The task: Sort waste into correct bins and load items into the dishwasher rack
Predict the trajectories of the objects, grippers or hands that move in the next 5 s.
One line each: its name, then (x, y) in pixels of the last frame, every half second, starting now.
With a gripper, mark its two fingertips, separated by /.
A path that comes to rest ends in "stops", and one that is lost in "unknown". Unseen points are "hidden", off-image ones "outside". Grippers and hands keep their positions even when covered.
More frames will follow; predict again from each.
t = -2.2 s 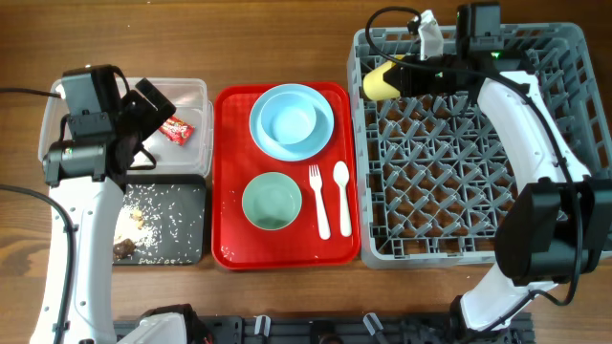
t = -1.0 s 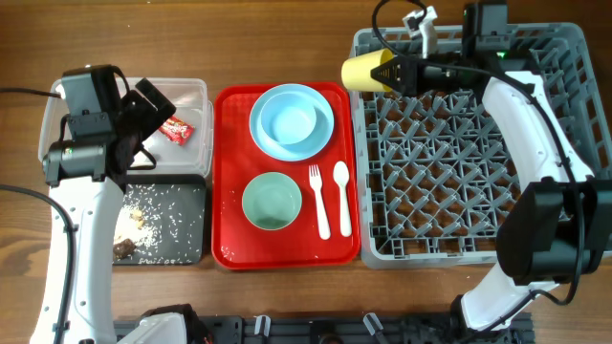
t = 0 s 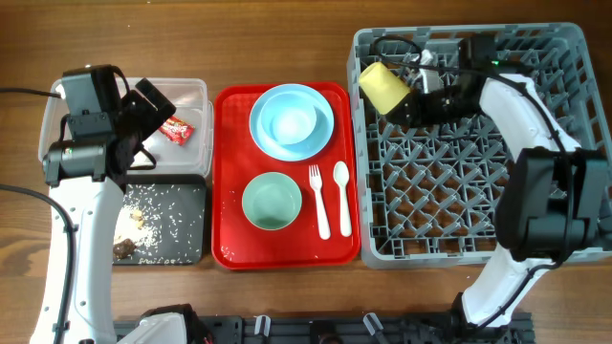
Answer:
yellow cup: (383, 88) (380, 103) (380, 103) (380, 103) (380, 103) (380, 103) hidden hidden hidden hidden (380, 103)
green bowl: (272, 201) (272, 201) (272, 201) (272, 201) hidden hidden hidden hidden (307, 124) (344, 122) (380, 120)
robot's right gripper: (389, 118)/(389, 118) (415, 112)/(416, 112) (321, 128)/(329, 123) (262, 176)/(269, 168) (248, 219)/(254, 209) (262, 231)/(268, 219) (272, 233)/(275, 226) (258, 223)/(258, 222) (306, 125)/(307, 125) (379, 113)/(379, 113) (394, 122)/(394, 122)

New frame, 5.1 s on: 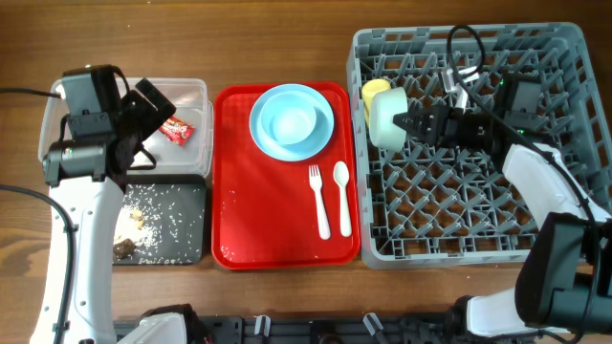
green bowl: (387, 119) (386, 129) (389, 135) (394, 141) (398, 145) stops
light blue bowl: (288, 118) (288, 118) (288, 118) (288, 118) (288, 118) (288, 118) (288, 118) (288, 118) (288, 118) (301, 106) (359, 81)
robot's right gripper: (395, 119)/(395, 119) (394, 127)/(393, 127) (396, 133)/(395, 133) (430, 122)/(429, 126) (438, 114)/(444, 121) (319, 108)/(343, 93) (274, 144)/(286, 126) (273, 147)/(281, 134) (278, 143)/(279, 141) (265, 129)/(266, 128) (371, 85)/(371, 85)

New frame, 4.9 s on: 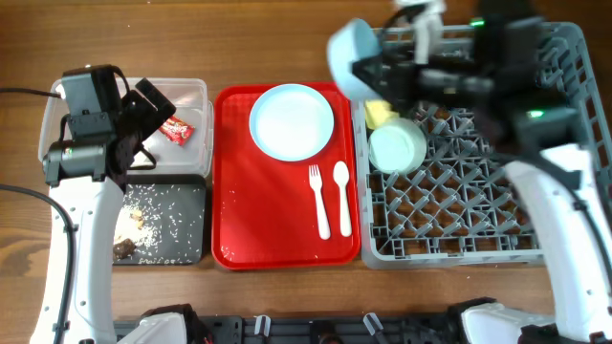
light blue bowl: (354, 60) (379, 150) (395, 184) (393, 195) (397, 195) (397, 195) (397, 195) (399, 195) (409, 195) stops
robot's right gripper: (355, 71)/(355, 71) (390, 143)/(390, 143) (413, 176)/(413, 176) (408, 186)/(407, 187) (415, 179)/(417, 183) (454, 154)/(456, 156) (388, 187)/(389, 187) (391, 191)/(395, 191) (404, 177)/(412, 178) (335, 195)/(343, 191) (312, 205)/(329, 197)

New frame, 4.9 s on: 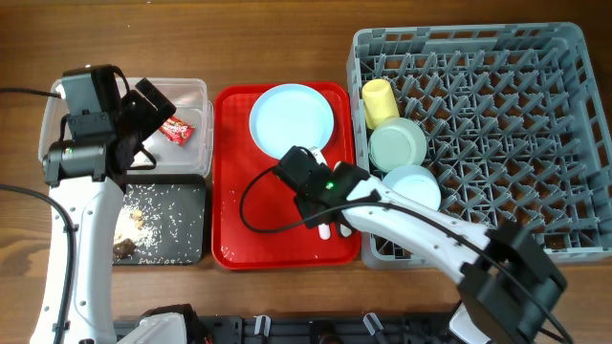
white plastic fork: (319, 202) (320, 201) (321, 201) (322, 201) (335, 161) (420, 124) (437, 124) (433, 132) (429, 140) (427, 144) (427, 144)
robot's right gripper: (315, 205)/(328, 198) (310, 204)/(329, 195) (313, 202)/(322, 198) (318, 200)/(320, 199) (331, 152)/(333, 151) (419, 116)/(422, 116) (435, 117)/(438, 117) (423, 124)/(435, 123) (347, 136)/(359, 133) (301, 188)/(325, 180) (330, 202)/(346, 199)

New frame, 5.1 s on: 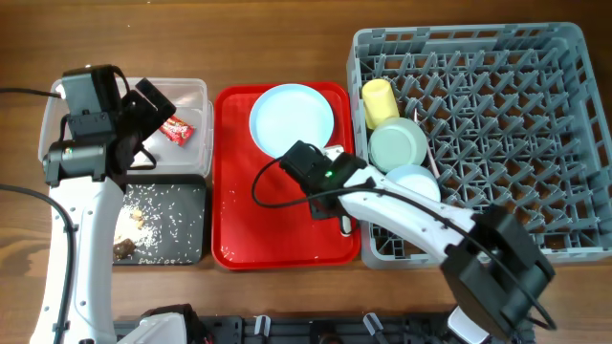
white plastic spoon: (342, 198) (336, 200) (328, 197) (363, 158) (412, 115) (427, 117) (431, 146) stops
robot's right gripper: (330, 203)/(346, 200) (328, 200)/(340, 197) (331, 201)/(332, 200) (325, 132)/(328, 132) (427, 102)/(429, 102) (432, 105)/(435, 105) (422, 111)/(444, 110) (347, 88)/(355, 87) (261, 136)/(272, 125) (256, 156)/(265, 142) (265, 157)/(271, 148)

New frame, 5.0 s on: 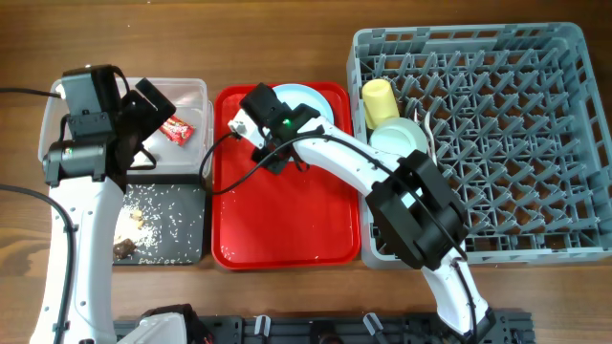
light blue plate: (292, 122) (292, 122) (289, 120) (422, 40) (439, 81) (449, 86) (455, 91) stops
robot's right gripper: (265, 157)/(271, 148) (270, 158)/(273, 153) (263, 143)/(263, 143) (410, 35)/(410, 35) (443, 68)/(443, 68) (451, 72)/(454, 74) (463, 78)/(489, 92) (466, 68)/(513, 74) (418, 85)/(472, 80) (426, 83)/(481, 80) (490, 78)/(572, 69)

